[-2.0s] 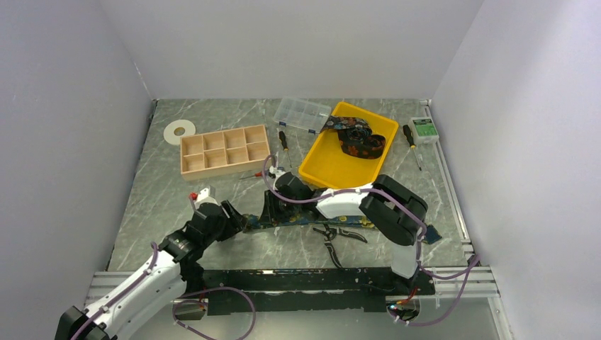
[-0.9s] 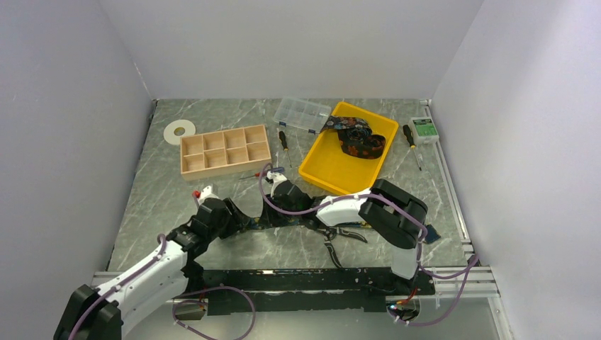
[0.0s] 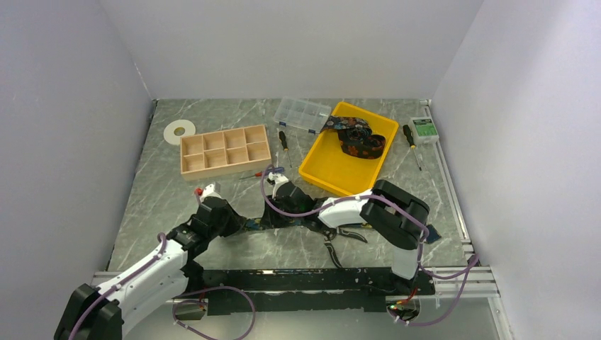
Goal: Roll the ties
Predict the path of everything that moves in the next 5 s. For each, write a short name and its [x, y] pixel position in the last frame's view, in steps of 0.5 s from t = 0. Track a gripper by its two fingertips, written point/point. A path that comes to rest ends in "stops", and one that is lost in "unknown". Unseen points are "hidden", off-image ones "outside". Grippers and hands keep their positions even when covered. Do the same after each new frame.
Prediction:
robot's left gripper: [243, 221]/[245, 220] [242, 216]/[244, 216] [237, 214]/[239, 214] [236, 212]/[238, 211] [237, 212]/[239, 212] [241, 211]/[243, 211] [255, 214]/[257, 214] [263, 215]/[275, 217] [253, 211]/[276, 212] [226, 215]/[244, 204] [231, 215]/[246, 205]
robot's right gripper: [261, 223]/[265, 222] [252, 220]/[254, 219] [244, 222]/[247, 221] [254, 223]/[256, 223] [242, 225]/[243, 225] [263, 223]/[269, 221] [288, 216]/[296, 214] [298, 218]/[305, 216] [285, 219]/[299, 215] [261, 214]/[275, 214] [258, 216]/[264, 218]

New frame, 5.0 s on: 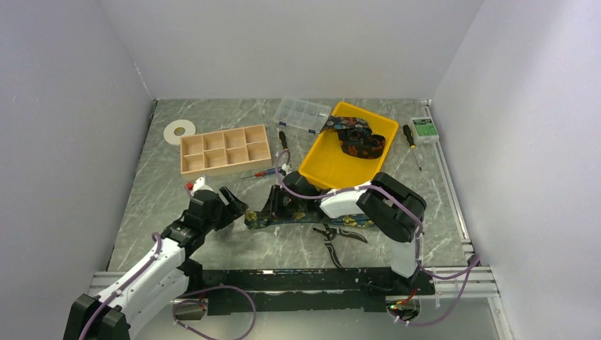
robot's left gripper: [231, 215]/[246, 205] [232, 218]/[247, 209] [231, 216]/[244, 207] [229, 208]/[239, 201] [237, 224]/[237, 224] [248, 233]/[248, 233] [252, 223]/[252, 223] [252, 220]/[252, 220] [244, 228]/[244, 228] [232, 209]/[237, 203] [225, 201]/[233, 191]
robot's right gripper: [259, 216]/[263, 217] [256, 212]/[258, 212] [258, 213]/[263, 213] [265, 209]/[278, 207] [252, 188]/[262, 184] [255, 202]/[262, 198] [254, 205]/[260, 200] [253, 207]/[260, 202] [266, 185]/[280, 180] [263, 208]/[279, 208] [254, 213]/[268, 214]

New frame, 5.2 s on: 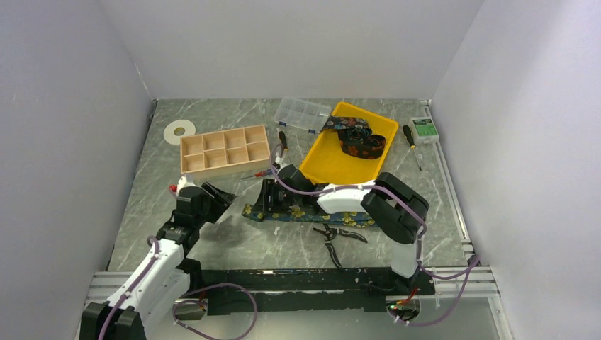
robot's left gripper: [226, 205]/[234, 195] [230, 207]/[238, 197] [239, 208]/[248, 199] [246, 210]/[254, 202] [249, 211]/[251, 210] [248, 217]/[249, 216] [239, 214]/[241, 213] [235, 215]/[237, 214] [235, 209]/[238, 208] [239, 204]/[242, 203] [252, 204]/[254, 204]
robot's right gripper: [253, 211]/[263, 211] [256, 212]/[263, 210] [257, 213]/[263, 211] [258, 213]/[263, 211] [259, 213]/[264, 211] [261, 212]/[274, 208] [267, 214]/[274, 213] [252, 216]/[258, 215] [251, 214]/[261, 213] [288, 213]/[301, 212] [310, 220]/[324, 218]

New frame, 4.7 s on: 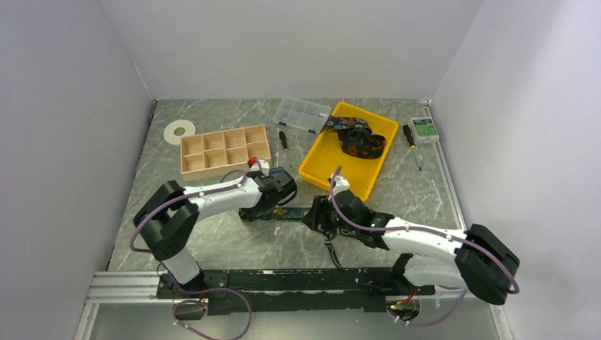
robot's left gripper: [243, 205]/[246, 205] [255, 205]/[261, 205] [260, 208]/[278, 209] [263, 209]/[281, 209] [254, 203]/[275, 201] [227, 204]/[244, 194] [238, 206]/[252, 196] [243, 210]/[256, 202] [252, 212]/[262, 205] [259, 213]/[265, 209] [261, 214]/[267, 210]
robot's right gripper: [303, 219]/[317, 217] [312, 223]/[326, 221] [312, 223]/[326, 222] [310, 225]/[324, 223] [295, 218]/[310, 216] [265, 202]/[279, 202] [265, 206]/[275, 206] [271, 212]/[279, 211] stops

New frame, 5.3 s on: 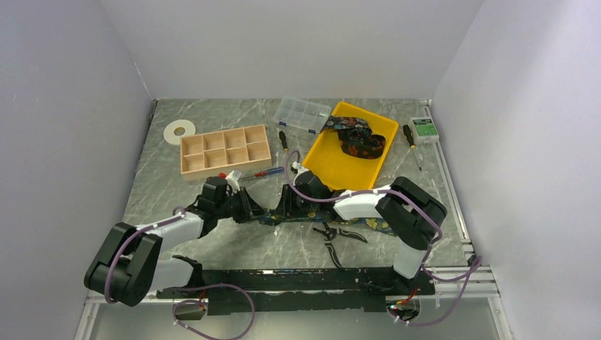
blue tie with yellow flowers: [327, 218] [319, 216] stops
robot's left gripper: [266, 214]/[267, 214] [254, 209]/[256, 209] [244, 211]/[247, 211] [254, 210]/[256, 211] [259, 213]/[277, 216] [254, 209]/[280, 209] [225, 207]/[244, 195] [234, 211]/[249, 197] [242, 210]/[255, 199] [250, 217]/[264, 209] [260, 215]/[265, 213]
robot's right gripper: [275, 212]/[283, 212] [286, 199]/[301, 197] [309, 209]/[324, 207] [316, 211]/[332, 209] [317, 212]/[332, 210] [313, 216]/[330, 213] [272, 212]/[287, 208] [264, 214]/[278, 210] [272, 213]/[286, 211] stops

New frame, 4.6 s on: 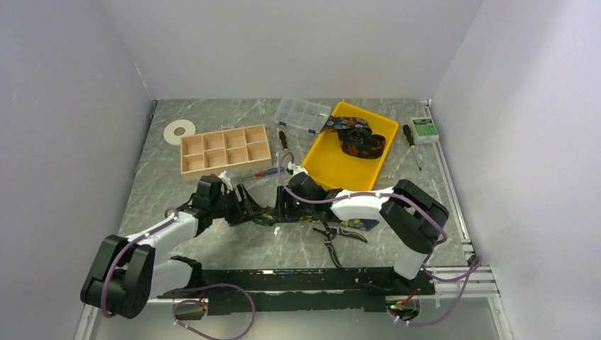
blue tie with yellow flowers: [315, 218] [317, 219] [311, 216] stops
robot's left gripper: [252, 217]/[264, 210] [262, 214]/[265, 213] [247, 210]/[251, 209] [246, 208]/[249, 208] [255, 209]/[258, 210] [264, 211]/[281, 214] [271, 206]/[293, 208] [239, 203]/[259, 196] [245, 198]/[261, 189] [249, 201]/[264, 193] [257, 206]/[271, 200]
robot's right gripper: [274, 213]/[287, 211] [276, 214]/[289, 212] [291, 204]/[307, 202] [315, 214]/[332, 212] [321, 216]/[339, 214] [323, 216]/[340, 214] [320, 217]/[338, 215] [291, 211]/[307, 208] [268, 208]/[283, 205] [276, 211]/[290, 209] [280, 210]/[292, 209]

